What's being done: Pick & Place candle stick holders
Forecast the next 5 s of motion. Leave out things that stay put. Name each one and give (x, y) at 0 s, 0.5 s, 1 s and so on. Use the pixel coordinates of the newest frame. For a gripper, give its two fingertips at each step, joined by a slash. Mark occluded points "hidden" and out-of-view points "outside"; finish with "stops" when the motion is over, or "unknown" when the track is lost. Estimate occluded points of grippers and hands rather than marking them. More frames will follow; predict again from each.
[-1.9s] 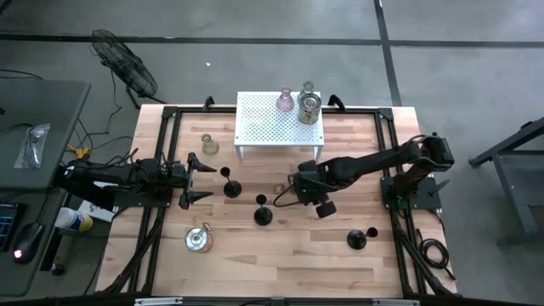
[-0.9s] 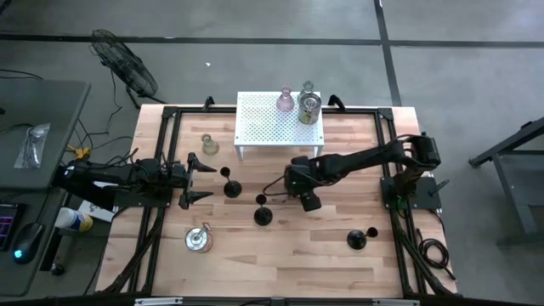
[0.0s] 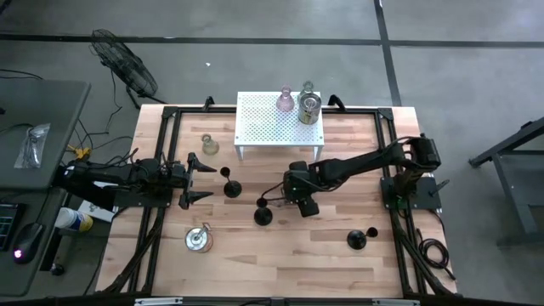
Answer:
pink glass lantern with metal lid: (292, 195) (295, 196) (297, 198) (297, 199) (291, 193) (285, 187) (279, 174) (276, 150) (277, 132) (280, 127) (281, 127)
robot's right gripper: (299, 204)/(295, 188) (302, 207)/(298, 193) (309, 214)/(303, 194) (306, 213)/(301, 195) (301, 203)/(299, 185) (291, 199)/(292, 179) (277, 190)/(281, 169) (271, 157)/(282, 140) (266, 138)/(280, 125) (269, 131)/(284, 121) (268, 131)/(285, 120)

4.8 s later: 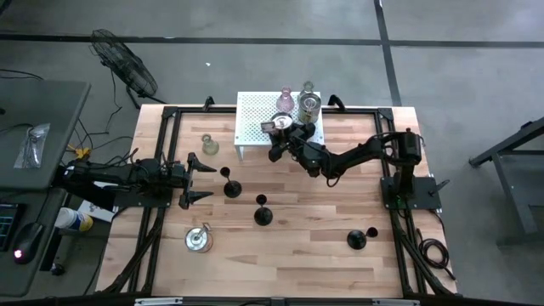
robot's right gripper: (268, 131)/(285, 120) (268, 130)/(286, 119) (270, 128)/(288, 118) (271, 128)/(290, 117) (271, 125)/(289, 113) (267, 120)/(286, 108) (269, 114)/(288, 100) (267, 132)/(279, 118) (278, 154)/(282, 148) (278, 146)/(278, 145) (282, 134)/(282, 134)

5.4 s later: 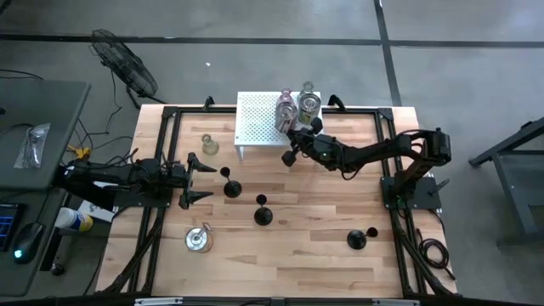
robot's right gripper: (283, 130)/(283, 129) (283, 127)/(283, 127) (284, 124)/(284, 124) (284, 123)/(284, 123) (284, 122)/(284, 122) (284, 122)/(284, 121) (283, 123)/(283, 123) (280, 129)/(280, 129) (279, 132)/(279, 132) (278, 136)/(278, 136) (289, 155)/(289, 155)

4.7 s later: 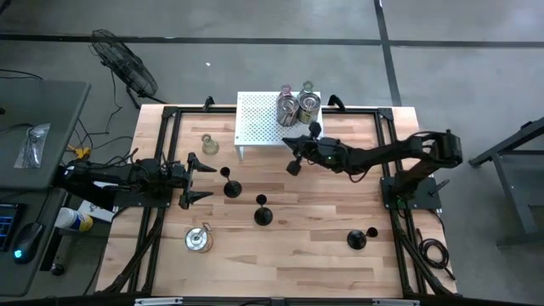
robot's left gripper: (217, 172)/(214, 193) (217, 172)/(214, 193) (217, 172)/(214, 193) (217, 172)/(214, 193) (217, 172)/(214, 193) (217, 172)/(214, 193) (217, 172)/(214, 193) (217, 172)/(214, 193) (216, 169)/(214, 191) (216, 170)/(214, 191) (214, 160)/(215, 178)
robot's right gripper: (282, 139)/(282, 139) (296, 163)/(296, 163) (313, 184)/(313, 184) (322, 184)/(322, 184) (326, 183)/(326, 183) (332, 181)/(332, 180) stops

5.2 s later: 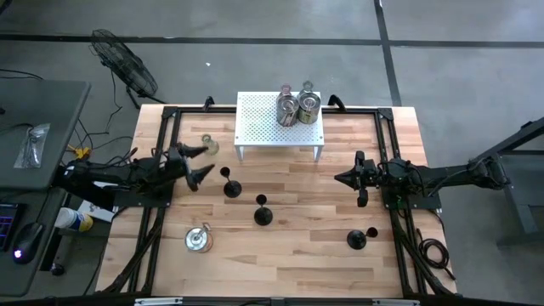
robot's left gripper: (208, 148)/(215, 164) (196, 138)/(211, 152) (189, 138)/(207, 149) (190, 142)/(207, 152) (189, 140)/(207, 147) (198, 136)/(213, 147) (201, 134)/(215, 145) (205, 136)/(214, 144) stops

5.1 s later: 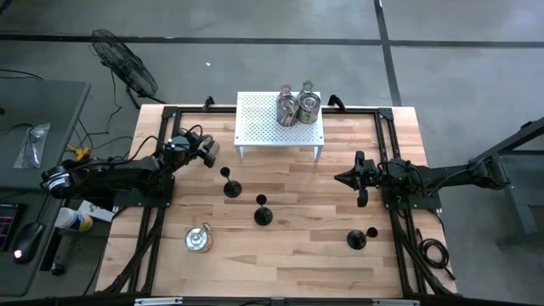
small green glass candle holder: (210, 145) (211, 143) (212, 133) (211, 113) (226, 99) (244, 95) (252, 95) stops
robot's left gripper: (208, 137)/(213, 142) (210, 133)/(215, 137) (210, 125)/(216, 129) (206, 101)/(213, 105) (222, 86)/(228, 91) (245, 82)/(249, 88) (254, 82)/(257, 89) stops

